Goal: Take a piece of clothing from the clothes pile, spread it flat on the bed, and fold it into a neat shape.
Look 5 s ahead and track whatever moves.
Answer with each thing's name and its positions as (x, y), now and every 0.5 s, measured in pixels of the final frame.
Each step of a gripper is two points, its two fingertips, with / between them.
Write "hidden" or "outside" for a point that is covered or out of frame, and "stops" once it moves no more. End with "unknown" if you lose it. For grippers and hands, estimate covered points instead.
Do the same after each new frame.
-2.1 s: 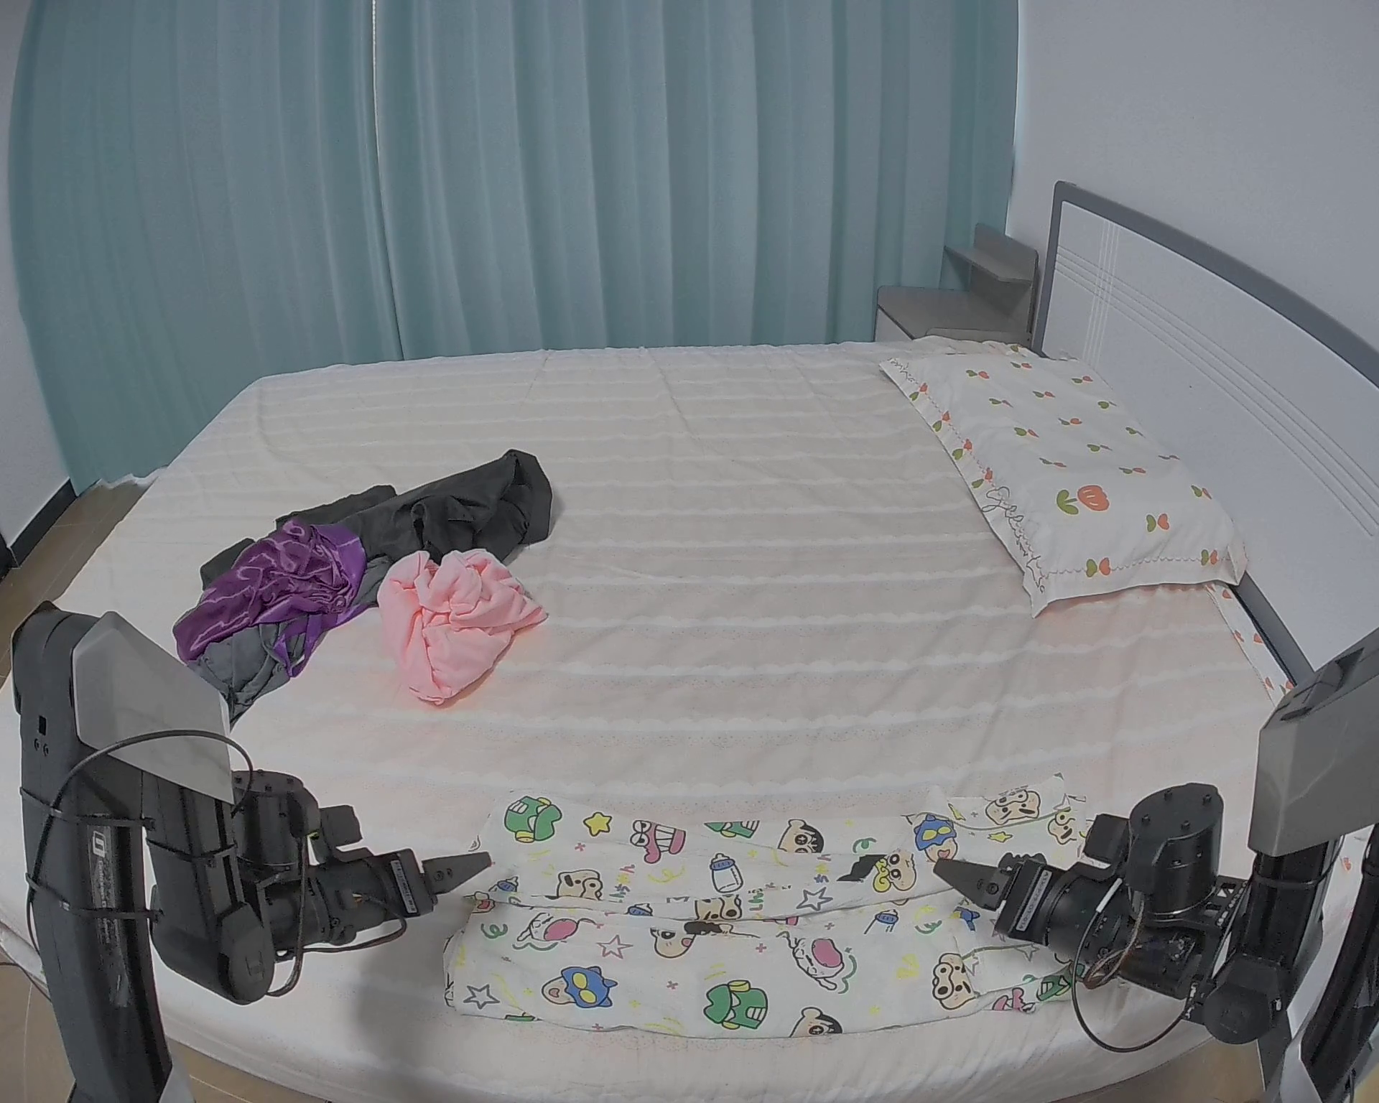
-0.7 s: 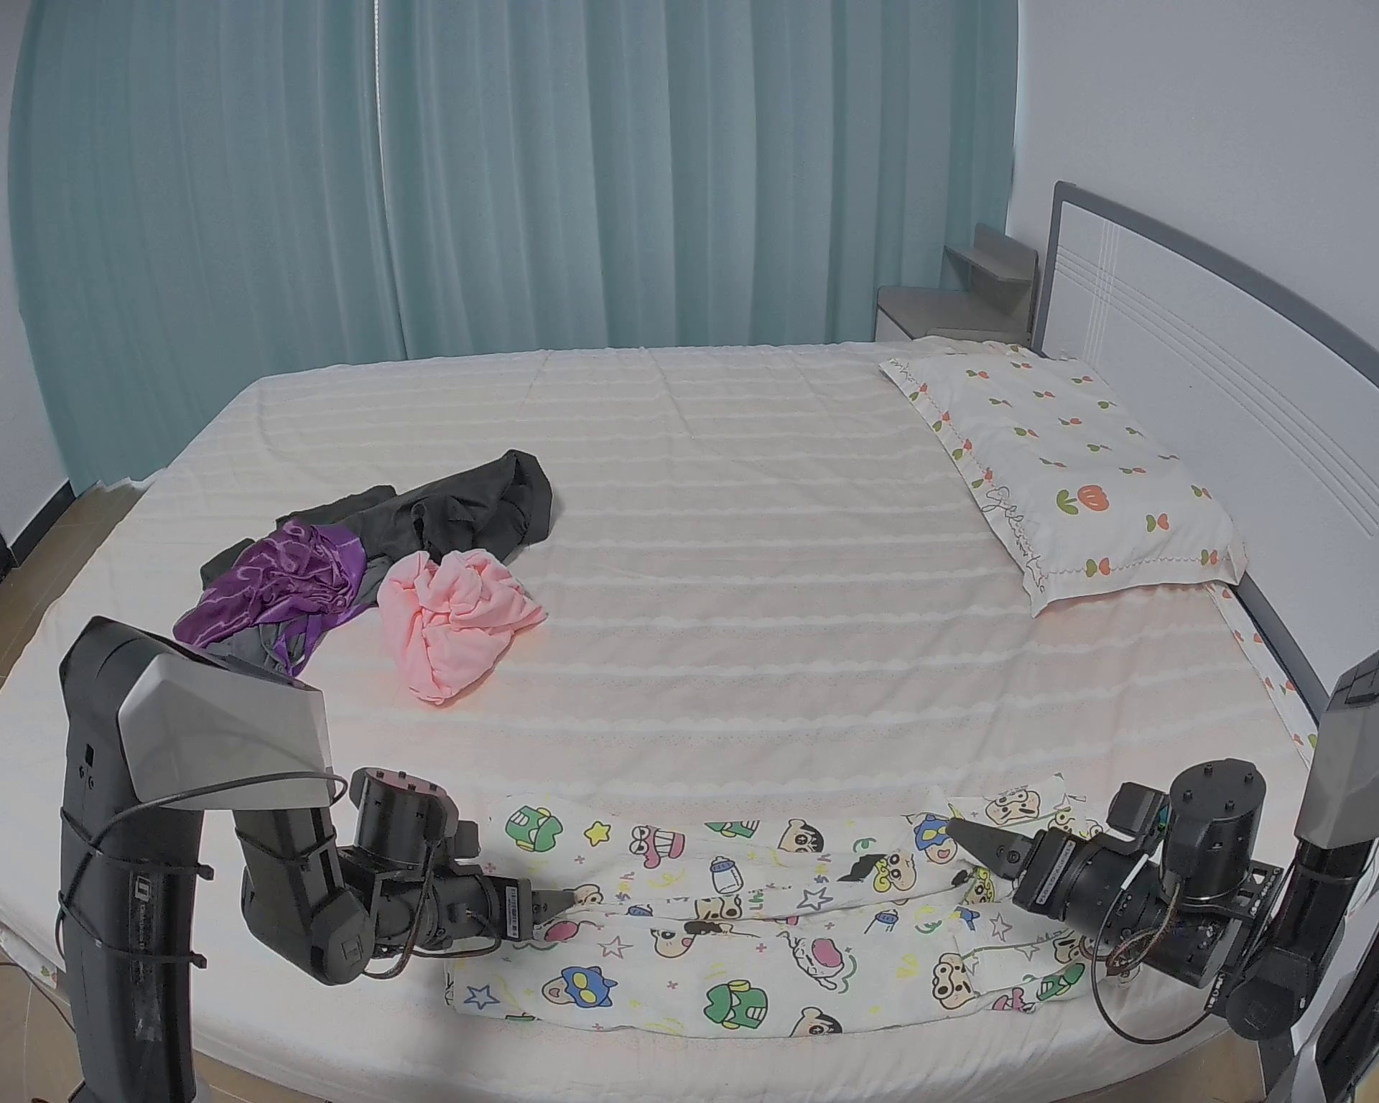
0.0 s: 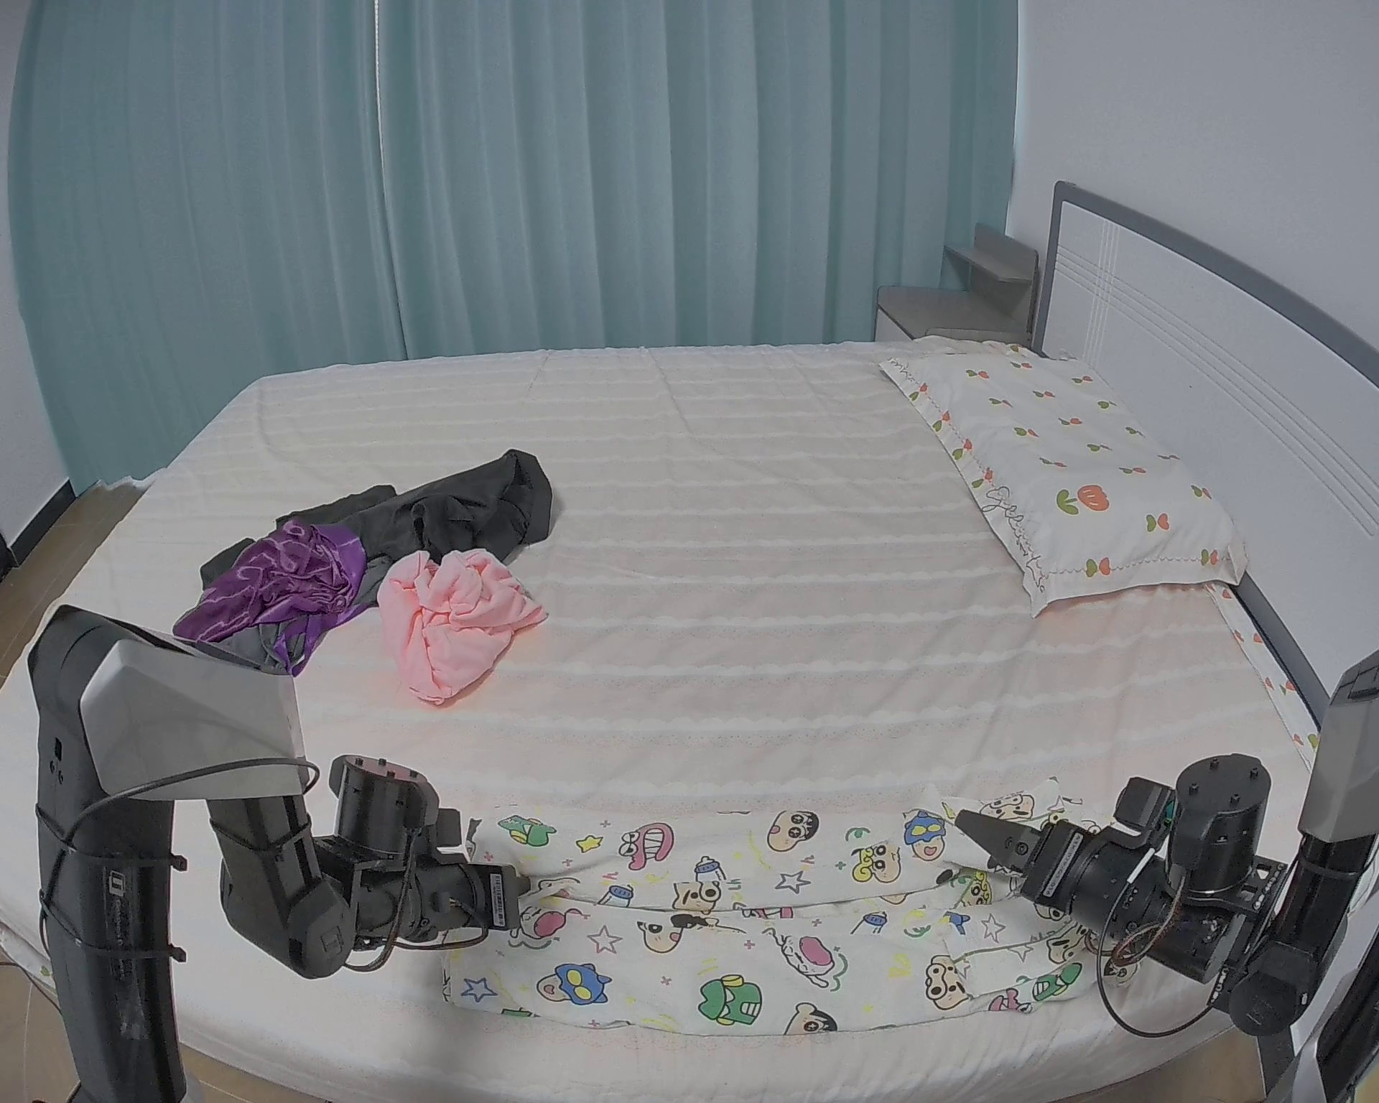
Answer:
white cartoon-print garment: (789, 913) (746, 907) (656, 898) (537, 886) (538, 881) (617, 888) (645, 889) (652, 892) (656, 882) (657, 863) (668, 849)
robot's left gripper: (510, 877)/(516, 878) (460, 846)/(466, 845) (312, 808)/(316, 807) (191, 774)/(195, 773) (322, 743)/(329, 742) (597, 745)/(605, 743) (710, 779)/(719, 777) (672, 788)/(791, 759) (604, 835)/(715, 795) (509, 819)/(587, 751) (482, 781)/(536, 700)
robot's right gripper: (964, 815)/(1033, 845) (966, 813)/(1034, 843) (967, 813)/(1035, 843) (968, 812)/(1036, 842) (969, 811)/(1037, 841) (970, 810)/(1038, 841) (968, 813)/(1037, 843) (967, 815)/(1036, 844) (964, 818)/(1033, 847) (946, 831)/(1020, 853) (907, 801)/(988, 814)

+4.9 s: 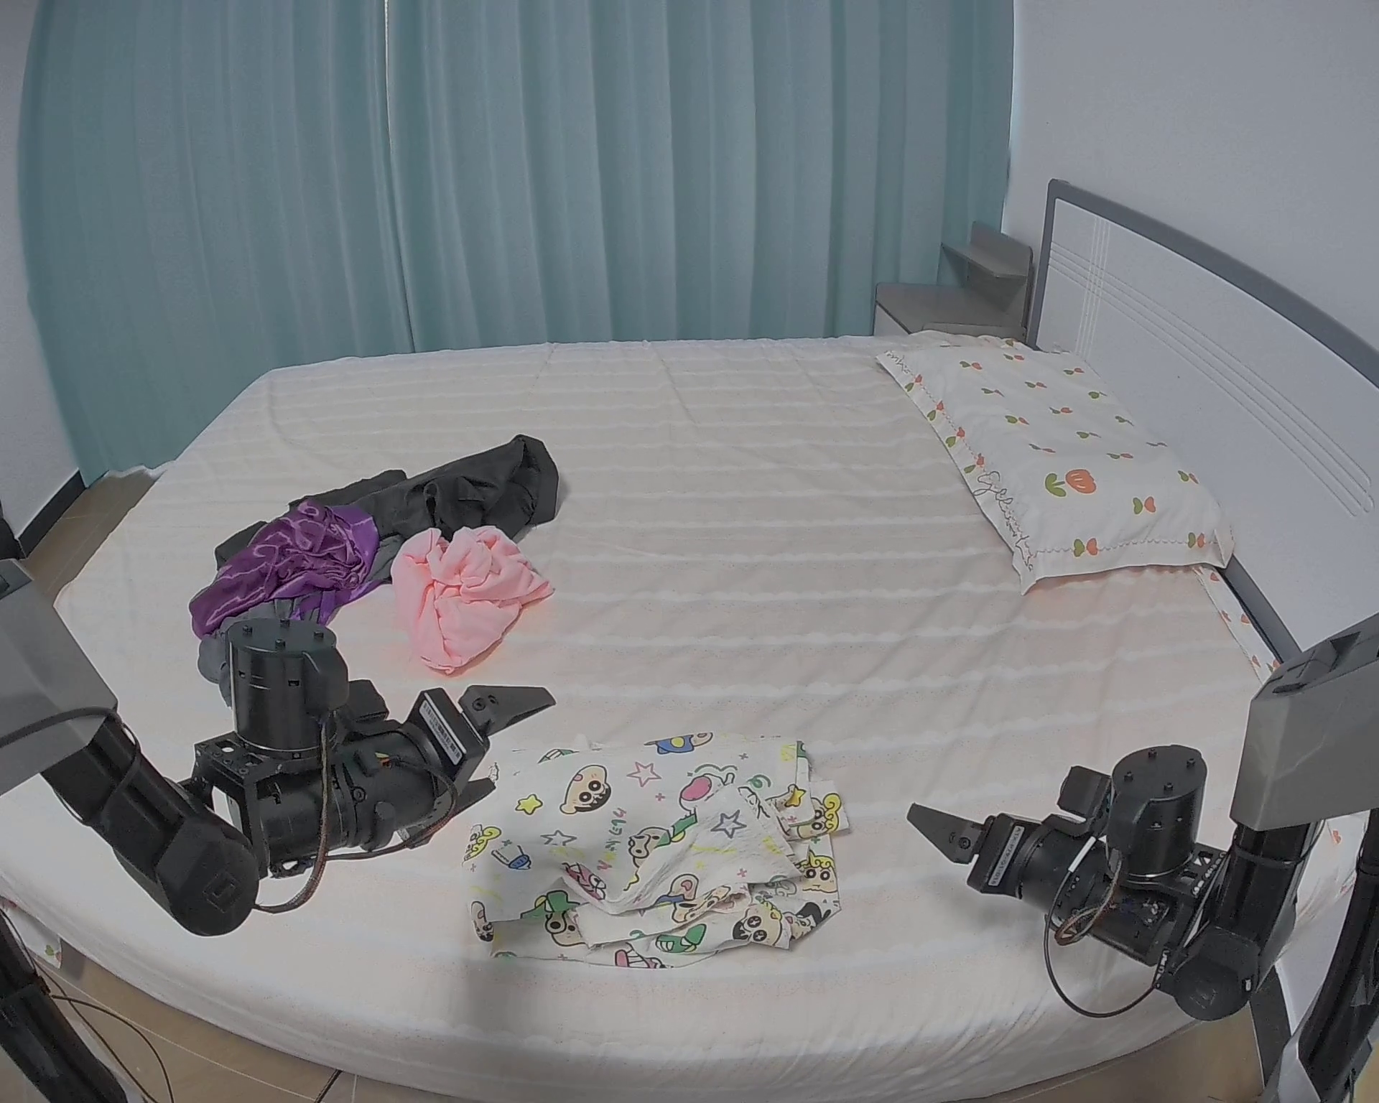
white cartoon-print garment: (655, 849) (717, 851) (789, 853) (789, 856) (790, 858) (792, 860) (795, 861) stops
robot's left gripper: (486, 783)/(541, 701) (479, 773)/(529, 692) (479, 788)/(529, 710) (485, 798)/(535, 720) (483, 802)/(532, 724) (482, 804)/(531, 727) (482, 806)/(532, 729) (485, 813)/(535, 737) (487, 818)/(538, 743) (488, 822)/(539, 747) (493, 828)/(546, 754)
robot's right gripper: (913, 804)/(992, 821) (884, 787)/(965, 794) (839, 777)/(918, 767) (842, 800)/(905, 787) (906, 822)/(910, 821) (949, 913)/(952, 912) (941, 942)/(980, 927) (921, 879)/(1000, 865) (922, 893)/(946, 889) (964, 883)/(968, 883) (968, 894)/(985, 892)

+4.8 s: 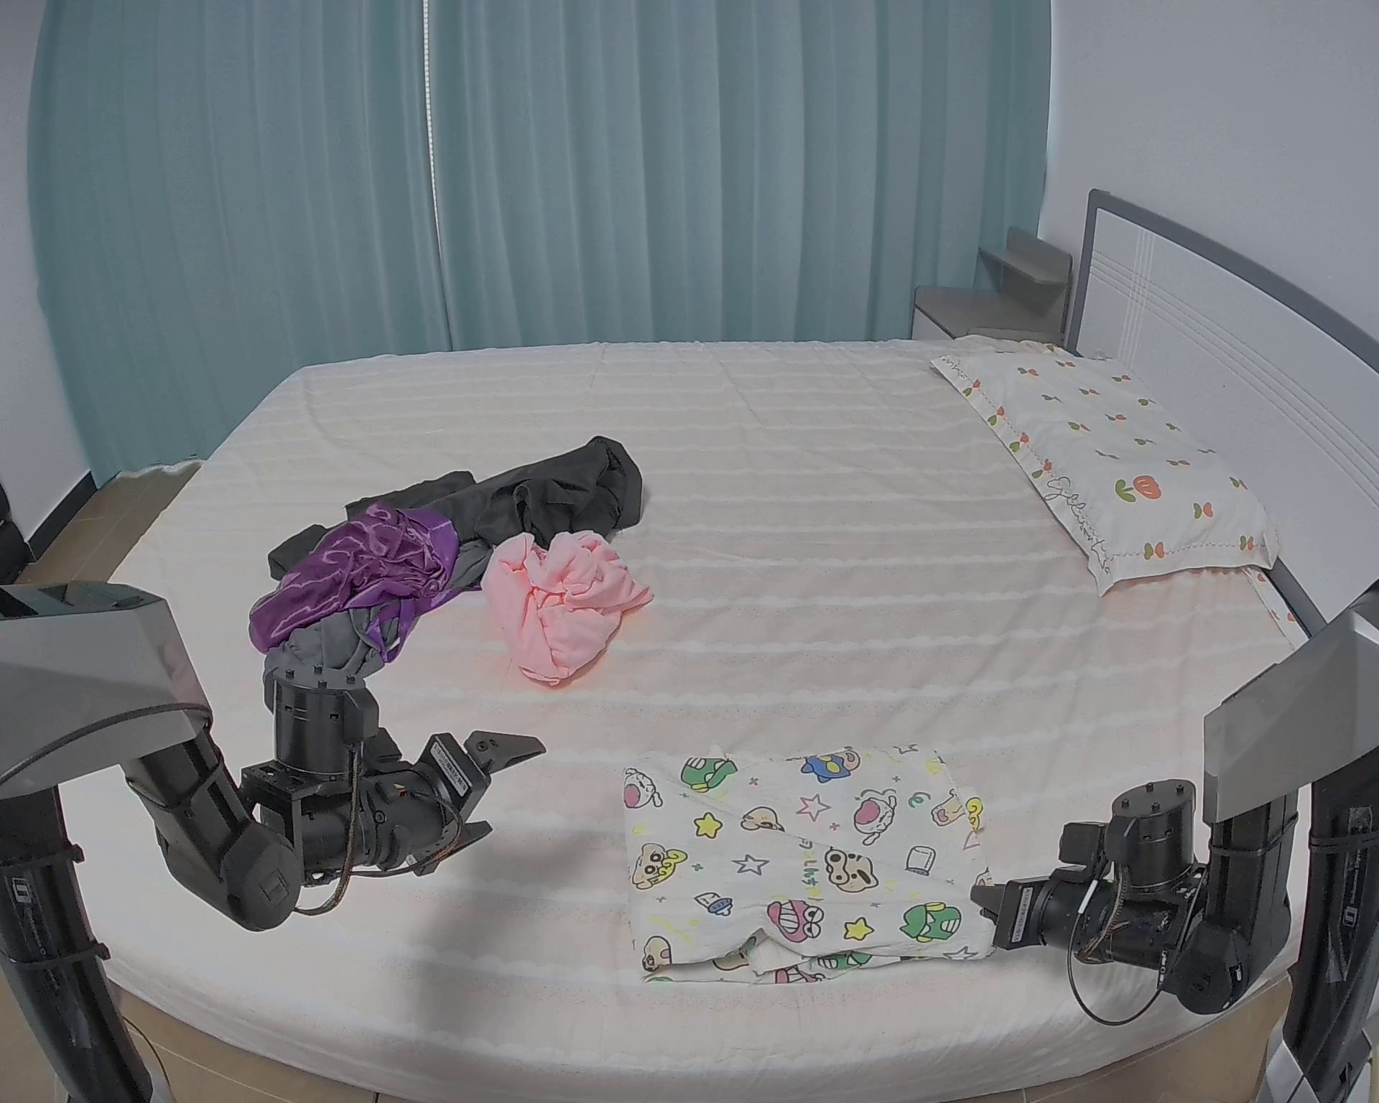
robot's left gripper: (488, 824)/(539, 749) (516, 855)/(583, 797) (596, 857)/(678, 819) (610, 878)/(698, 855) (612, 853)/(687, 808) (610, 851)/(684, 806) (610, 850)/(684, 805) (611, 849)/(685, 804) (611, 847)/(685, 803) (602, 852)/(687, 825) (621, 857)/(711, 839)
robot's right gripper: (977, 889)/(981, 889) (942, 864)/(1015, 864) (914, 819)/(981, 829) (918, 788)/(984, 800) (906, 732)/(970, 747) (879, 766)/(941, 777) (896, 772)/(916, 776) (932, 744)/(935, 745) (937, 744)/(942, 745) (920, 771)/(986, 788) (897, 831)/(967, 842)

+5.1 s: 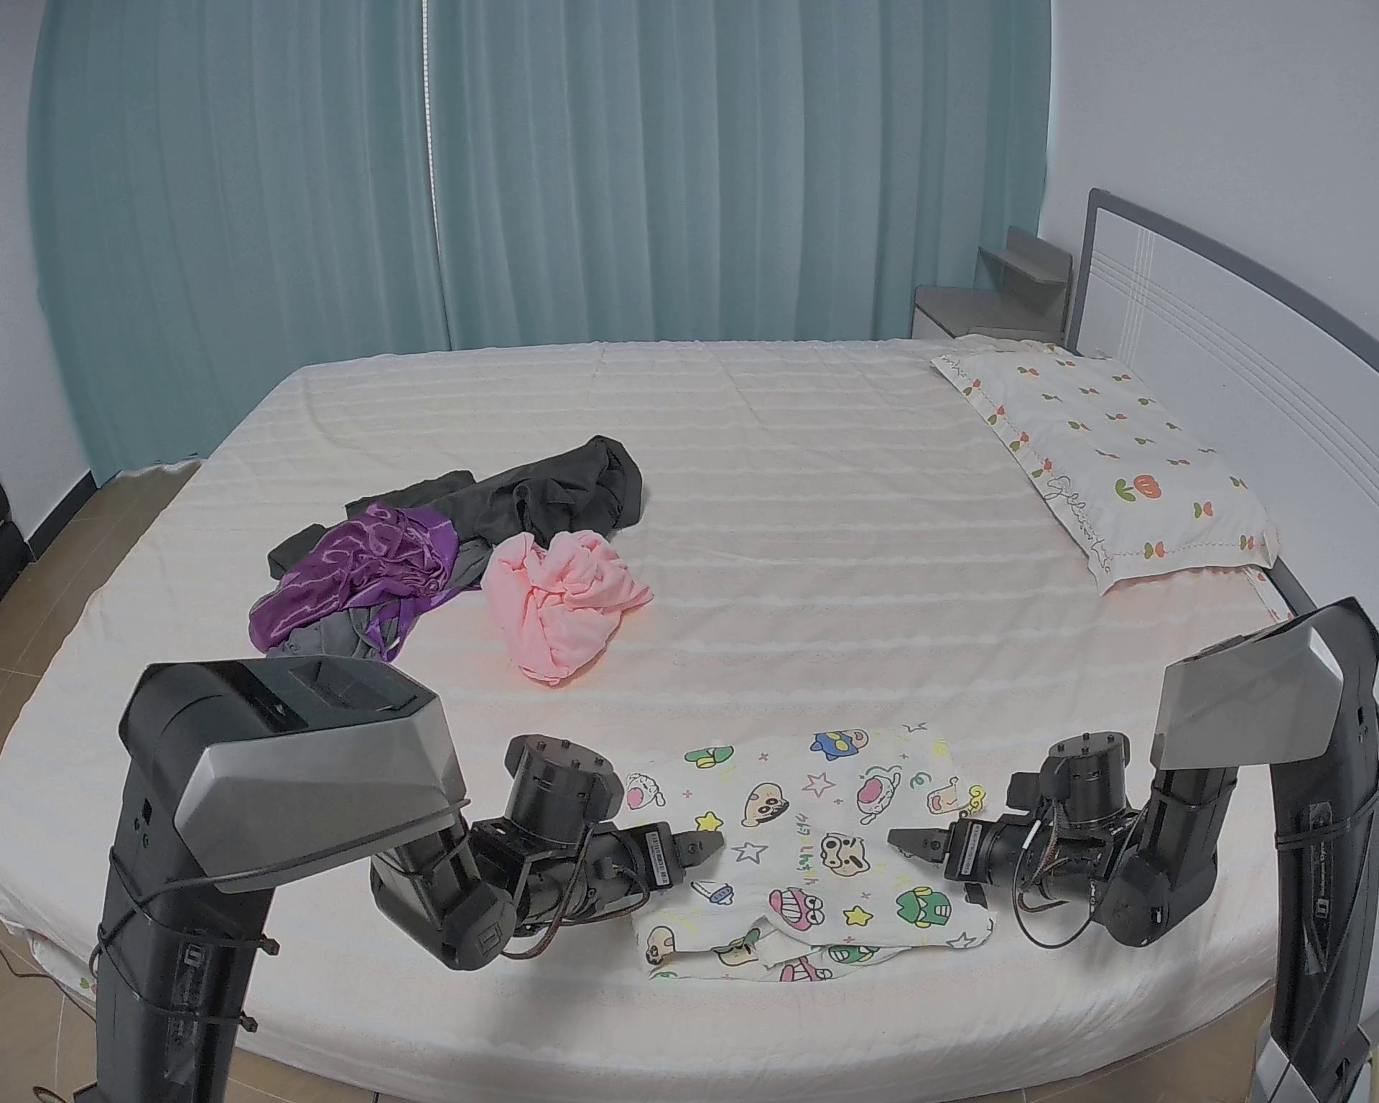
robot's left gripper: (629, 854)/(719, 837) (683, 844)/(688, 843) (681, 838)/(687, 837) (675, 839)/(680, 838) (663, 840)/(668, 838) (655, 837)/(660, 835) (653, 841)/(659, 839) (600, 842)/(685, 813) (541, 850)/(609, 799) stops
robot's right gripper: (887, 836)/(958, 845) (892, 842)/(896, 842) (892, 846)/(896, 847) (893, 839)/(897, 840) (894, 833)/(898, 833) (894, 831)/(898, 832) (896, 836)/(901, 837) (880, 851)/(951, 858) (918, 918)/(989, 923) (964, 950)/(968, 951) (964, 967)/(968, 967)

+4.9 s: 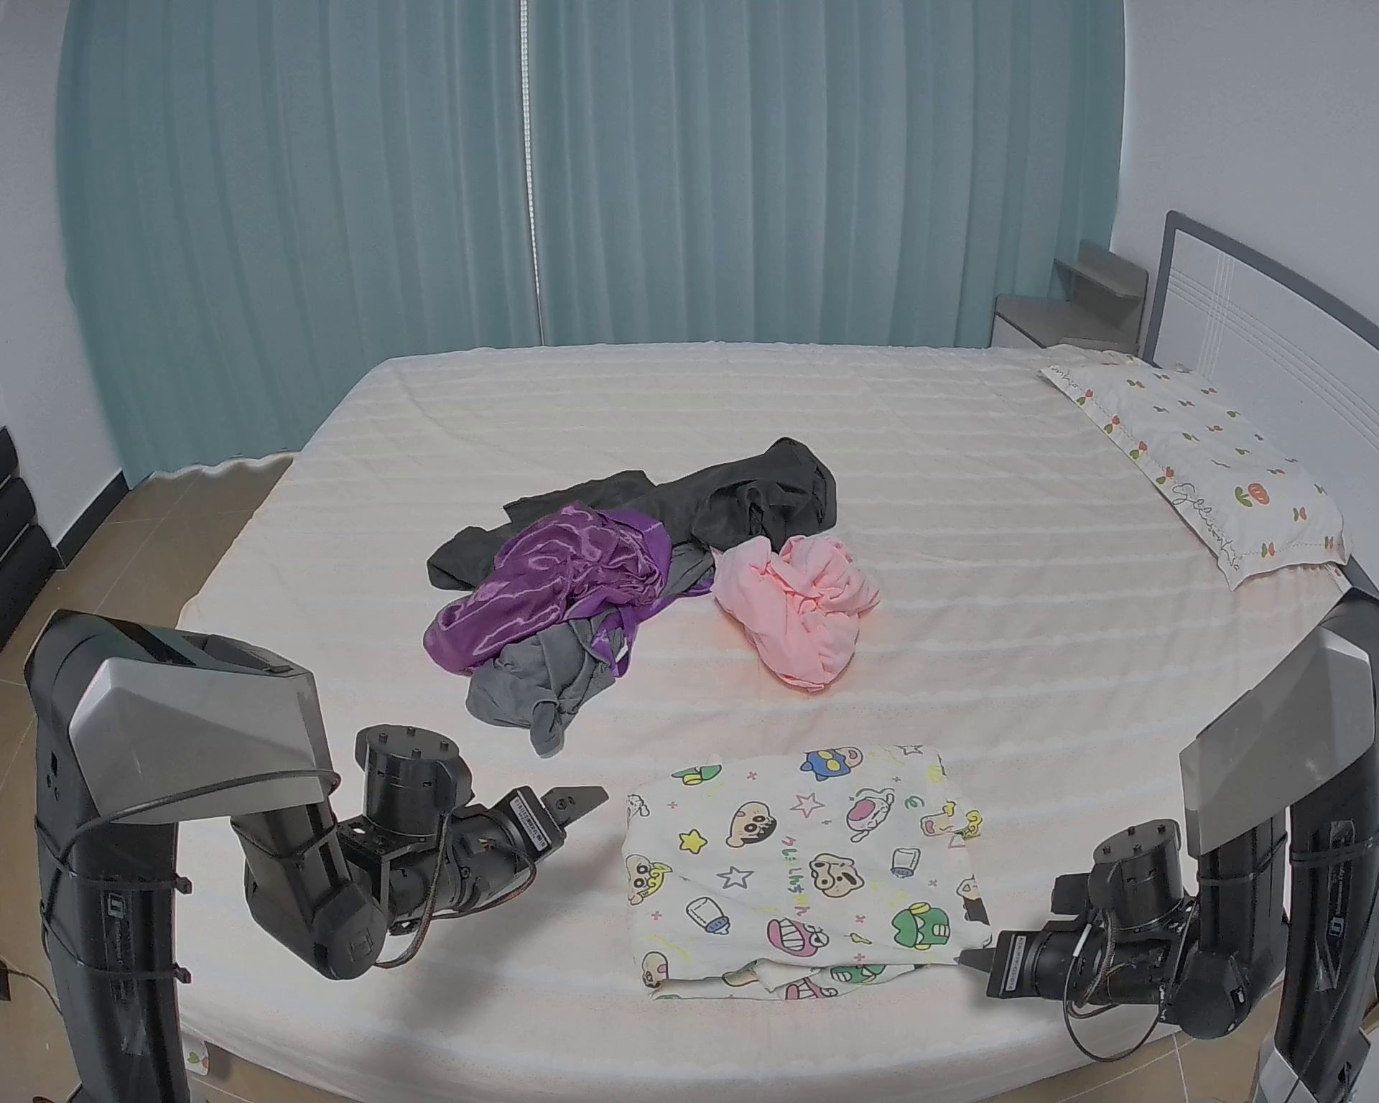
robot's left gripper: (533, 847)/(601, 795) (533, 846)/(601, 794) (533, 845)/(601, 793) (535, 842)/(603, 791) (539, 839)/(606, 789) (537, 840)/(605, 790) (537, 841)/(605, 791) (503, 801)/(576, 755) (345, 737)/(437, 705) (133, 786)/(228, 785) outside/(20, 847)
robot's right gripper: (965, 961)/(969, 961) (971, 971)/(975, 970) (955, 917)/(1034, 921) (928, 739)/(997, 766) (882, 760)/(948, 784) (918, 760)/(922, 762) (919, 740)/(938, 750) (957, 661)/(1024, 701) (1119, 645)/(1187, 685) (1295, 755)/(1353, 766) (1345, 891)/outside

